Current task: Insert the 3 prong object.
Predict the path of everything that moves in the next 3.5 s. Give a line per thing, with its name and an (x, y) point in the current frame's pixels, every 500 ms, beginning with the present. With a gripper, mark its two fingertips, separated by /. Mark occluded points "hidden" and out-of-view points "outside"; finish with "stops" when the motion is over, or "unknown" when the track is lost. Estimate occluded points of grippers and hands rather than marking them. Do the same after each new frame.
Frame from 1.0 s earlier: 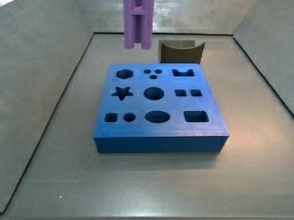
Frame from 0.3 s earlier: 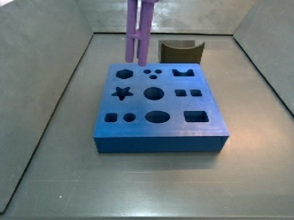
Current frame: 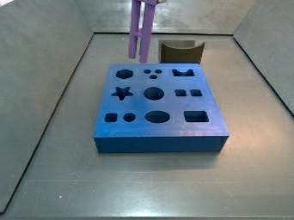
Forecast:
purple three-prong peg: (142, 18) (149, 20) (155, 32) (156, 38) (158, 39) (157, 46) (157, 52) (156, 57)
robot gripper: outside (145, 0)/(166, 6) (150, 11)/(169, 23) (151, 19)/(168, 30) (153, 20)/(170, 31) (152, 28)/(167, 39) (152, 34)/(166, 45) (150, 41)/(164, 51)

